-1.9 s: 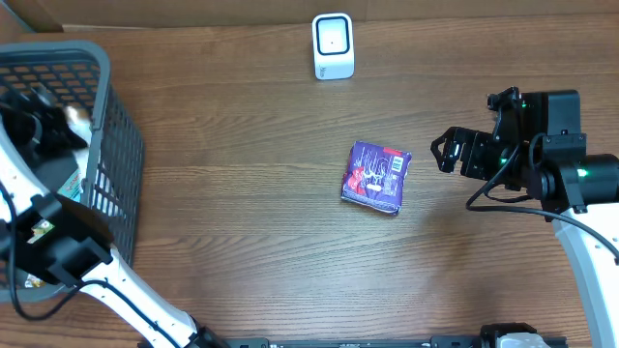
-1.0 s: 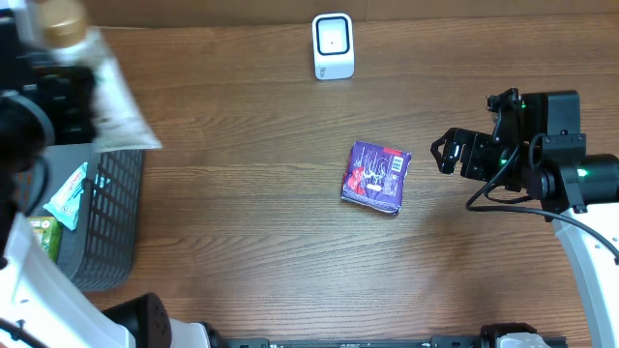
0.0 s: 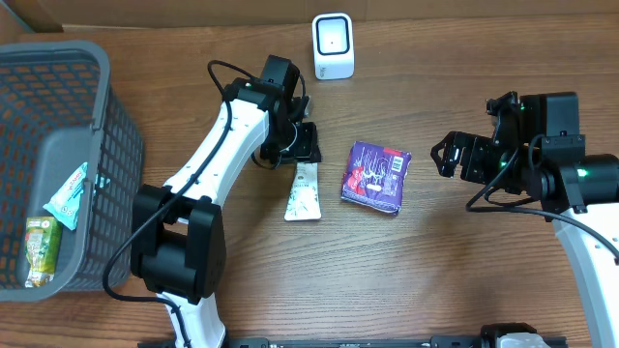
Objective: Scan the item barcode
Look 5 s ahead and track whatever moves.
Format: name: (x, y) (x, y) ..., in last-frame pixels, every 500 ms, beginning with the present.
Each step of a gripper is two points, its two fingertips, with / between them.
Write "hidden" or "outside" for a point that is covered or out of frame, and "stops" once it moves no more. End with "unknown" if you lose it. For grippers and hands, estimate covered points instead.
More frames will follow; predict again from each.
teal packet: (69, 196) (69, 196) (69, 196) (69, 196) (69, 196) (69, 196) (71, 196) (72, 196) (72, 195) (73, 192) (44, 158)
left gripper: (313, 157)/(300, 157) (242, 125)/(218, 123) (34, 124)/(17, 116) (60, 147)/(41, 133) (76, 152)/(59, 132) (78, 172)/(58, 164) (82, 189)/(60, 186) (81, 192)/(62, 189) (79, 194)/(64, 191) (74, 188)/(63, 189) (50, 148)/(41, 154)

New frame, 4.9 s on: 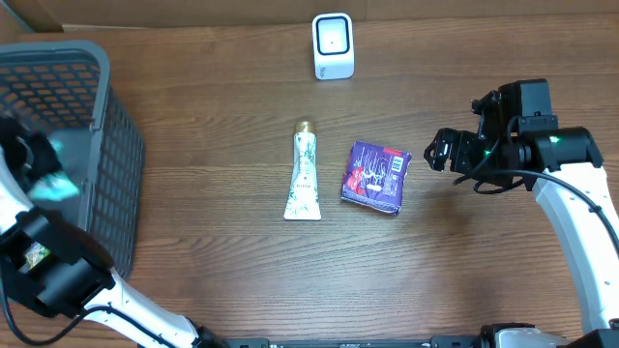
teal packet: (50, 172) (19, 102) (145, 56) (213, 122) (268, 175) stops
left gripper: (56, 161)/(46, 167) (26, 95)/(17, 102) (158, 66)/(148, 73) (223, 124)/(212, 128) (271, 162)/(257, 164) (248, 121)/(227, 121) (158, 128)/(135, 129) (88, 161)/(64, 150) (76, 183)/(52, 167) (76, 201)/(52, 191) (75, 215)/(52, 212)

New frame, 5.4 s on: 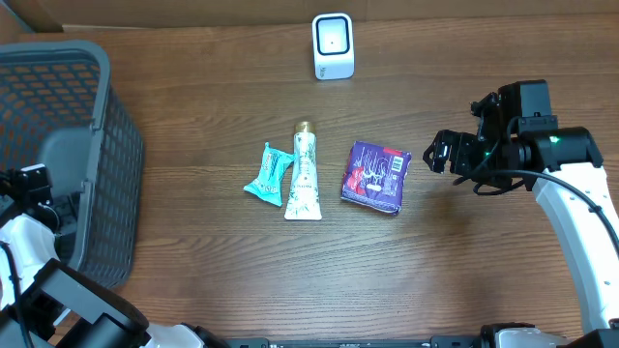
white tube with gold cap: (304, 174) (304, 174) (304, 174) (304, 174) (304, 174) (304, 174) (304, 174) (304, 174) (308, 174) (325, 176) (327, 176)
teal packet: (270, 175) (270, 175) (270, 175) (270, 175) (270, 175) (270, 175) (270, 175) (270, 175) (280, 178) (305, 188) (307, 189)
green and yellow pouch: hidden (42, 250) (42, 250) (46, 243) (34, 170) (43, 118) (140, 128) (218, 160) (250, 175) (280, 181) (281, 181)
left gripper: (75, 215)/(52, 217) (65, 238)/(41, 242) (64, 248)/(37, 251) (58, 242)/(39, 246) (48, 174)/(32, 179) (64, 133)/(48, 139) (158, 141)/(142, 145) (228, 162)/(212, 163) (257, 171)/(241, 171) (291, 180)/(275, 177) (291, 147)/(268, 147)

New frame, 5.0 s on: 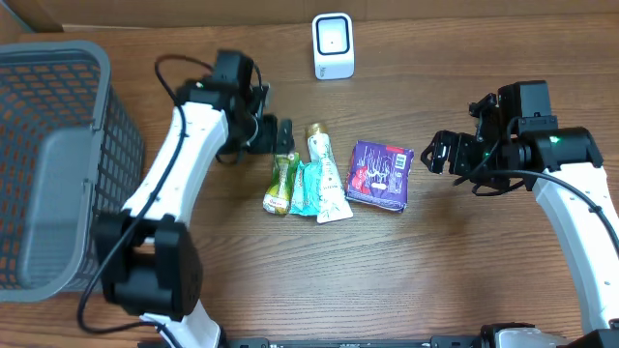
purple package: (379, 176) (379, 176) (381, 175) (388, 170) (394, 164) (398, 160) (402, 156) (403, 152) (403, 148) (402, 135) (399, 106)
left gripper: (291, 147)/(268, 147) (251, 124)/(234, 123) (219, 106)/(207, 103) stops
right gripper: (422, 157)/(435, 171) (379, 162)/(392, 176) (349, 169)/(363, 182) (369, 183)/(389, 192) (389, 189)/(413, 196) (408, 166)/(428, 173) (427, 144)/(443, 150) (424, 147)/(438, 153) (420, 150)/(433, 156) (413, 141)/(425, 147) (402, 116)/(413, 120)

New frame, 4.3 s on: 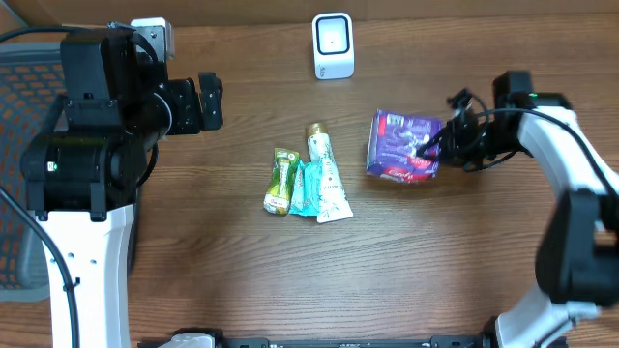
purple package: (403, 146) (400, 118) (397, 89) (393, 63) (386, 42) (378, 21) (372, 15) (362, 18) (359, 17) (365, 50) (411, 91)
right gripper: (418, 152)/(429, 158) (407, 126)/(418, 131) (396, 100)/(406, 104) (386, 74)/(396, 79) (382, 49)/(391, 55) (377, 24)/(387, 32) (370, 16)/(381, 25) (356, 19)/(368, 28) (352, 20)/(365, 28) (354, 51)/(367, 60) (408, 86)/(421, 97)

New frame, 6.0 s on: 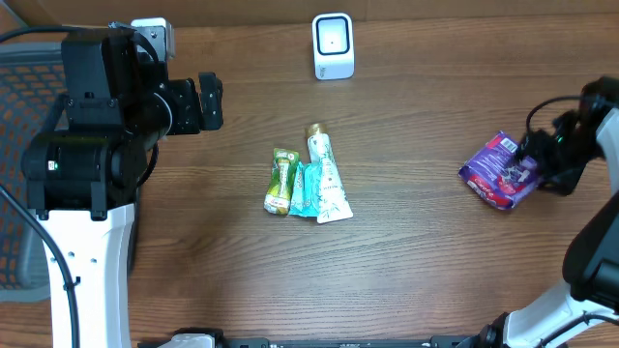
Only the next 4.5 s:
teal packet: (307, 189) (303, 189) (297, 189) (294, 191) (294, 193) (294, 194) (294, 195) (293, 197) (290, 200) (288, 203)
green and yellow pouch: (281, 181) (277, 181) (271, 181) (267, 181) stops
right gripper: (517, 155)/(531, 172) (447, 151)/(482, 173) (357, 169)/(386, 180) (304, 183)/(330, 186) (308, 193)/(334, 193) (311, 196)/(336, 195) (313, 202)/(335, 194) (320, 203)/(337, 192) (329, 198)/(342, 191) (338, 193)/(348, 189)

